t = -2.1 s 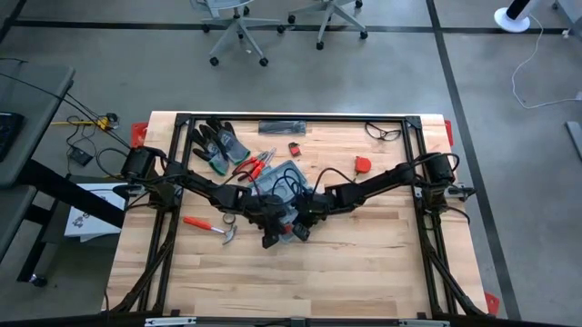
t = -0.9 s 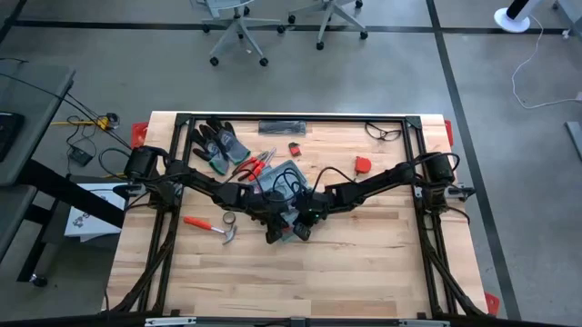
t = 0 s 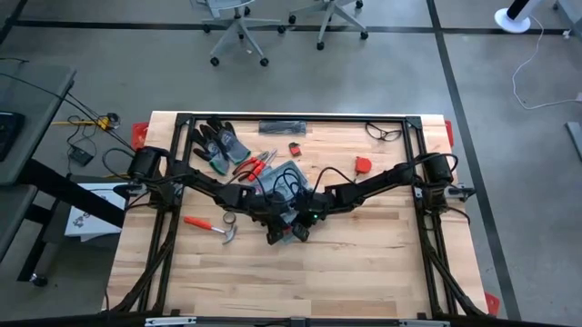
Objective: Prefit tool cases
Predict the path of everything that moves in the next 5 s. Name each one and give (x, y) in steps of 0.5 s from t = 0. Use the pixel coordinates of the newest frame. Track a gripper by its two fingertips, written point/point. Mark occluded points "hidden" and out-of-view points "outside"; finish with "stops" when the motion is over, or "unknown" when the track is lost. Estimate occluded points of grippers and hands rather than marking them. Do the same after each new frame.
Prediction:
robot's left gripper: (282, 227)/(282, 227) (279, 220)/(279, 221) (268, 220)/(268, 220) (271, 206)/(271, 206) (254, 211)/(254, 211) (251, 208)/(251, 208) (262, 200)/(262, 200) (258, 198)/(258, 198) (249, 175)/(249, 175) (252, 171)/(256, 177) (251, 178)/(254, 182)
robot's right gripper: (291, 224)/(291, 224) (290, 223)/(290, 223) (298, 211)/(298, 211) (313, 197)/(313, 197) (318, 195)/(318, 195) (323, 199)/(323, 199) (320, 215)/(320, 215) (322, 203)/(322, 203) (327, 187)/(327, 187) stops

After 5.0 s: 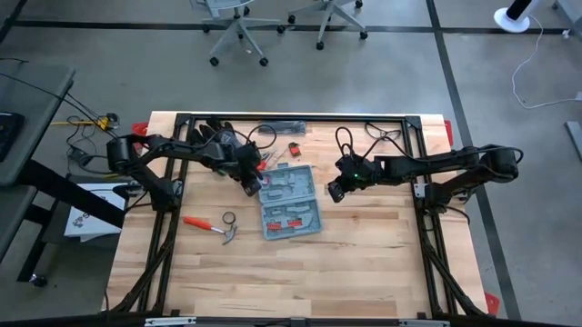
red-handled screwdriver: (262, 164) (260, 159) (260, 158) (264, 156) (267, 156) (266, 158) (268, 174) (273, 194) (279, 213) (285, 223) (288, 219)
robot's left gripper: (251, 178)/(254, 182) (250, 174)/(250, 174) (259, 163)/(261, 163) (254, 160)/(260, 162) (264, 152)/(269, 156) (260, 159)/(262, 161) (271, 165)/(272, 167) (283, 221)/(284, 225) (287, 235)/(288, 238) (280, 229)/(281, 232) (281, 220)/(282, 224)

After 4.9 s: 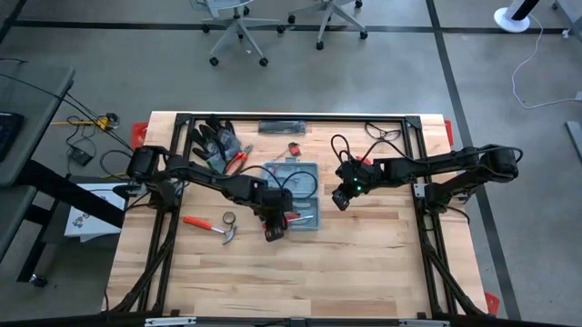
robot's left gripper: (281, 221)/(282, 224) (281, 218)/(281, 222) (280, 216)/(281, 225) (282, 223)/(283, 227) (281, 221)/(281, 221) (274, 225)/(274, 225) (277, 226)/(277, 226) (281, 225)/(281, 225) (286, 219)/(286, 219) (287, 231)/(287, 231) (288, 212)/(288, 212)
robot's right gripper: (333, 193)/(333, 193) (333, 192)/(333, 192) (333, 192)/(333, 192) (333, 192)/(333, 192) (316, 220)/(316, 220) (297, 227)/(297, 227) (298, 228)/(298, 228) (303, 226)/(303, 226) (303, 226)/(303, 226) (303, 225)/(303, 225) (299, 212)/(299, 212)

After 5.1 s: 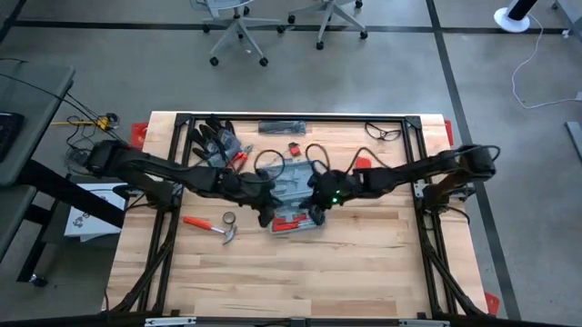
thin clear tester screwdriver: (276, 159) (276, 159) (276, 159) (276, 159) (276, 159) (280, 165) (285, 176) (290, 187) (291, 189) (287, 177) (286, 184)
robot's left gripper: (284, 205)/(284, 205) (276, 180)/(276, 180) (267, 154)/(267, 154) (269, 153)/(272, 158) (269, 157)/(270, 161) (262, 150)/(263, 151) (274, 181)/(274, 182) (283, 203)/(283, 204) (282, 200)/(282, 203) (284, 193)/(285, 196) (277, 196)/(277, 199)
robot's right gripper: (300, 206)/(300, 206) (318, 185)/(318, 185) (323, 168)/(323, 168) (323, 172)/(323, 172) (319, 177)/(319, 177) (319, 177)/(319, 177) (317, 170)/(317, 170) (317, 170)/(317, 170) (316, 171)/(316, 171) (300, 181)/(300, 181) (302, 193)/(302, 193)

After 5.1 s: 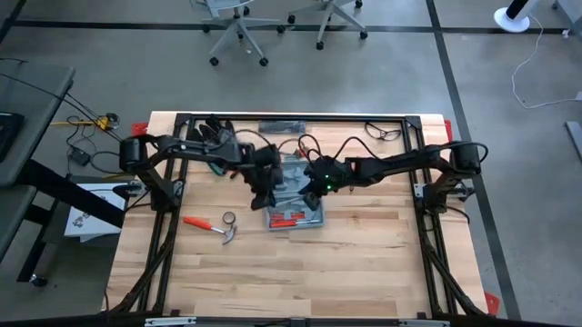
robot's left gripper: (275, 203)/(275, 205) (276, 206)/(276, 207) (275, 210)/(275, 211) (276, 200)/(276, 201) (282, 199)/(281, 201) (282, 195)/(280, 203) (280, 199)/(280, 200) (286, 196)/(286, 197) (289, 193)/(288, 198) (288, 202)/(287, 205) (288, 194)/(288, 195)

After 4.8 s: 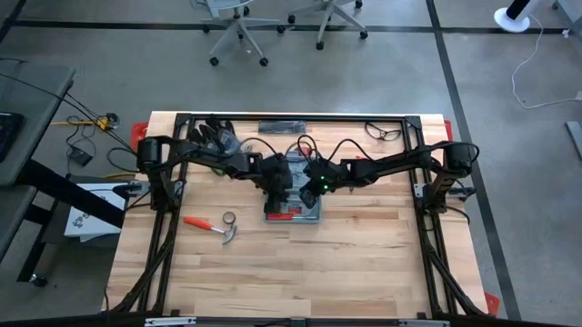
robot's left gripper: (288, 199)/(288, 200) (286, 192)/(286, 193) (285, 194)/(285, 195) (285, 193)/(285, 197) (283, 190)/(284, 193) (276, 196)/(276, 197) (278, 194)/(278, 195) (279, 199)/(279, 199) stops

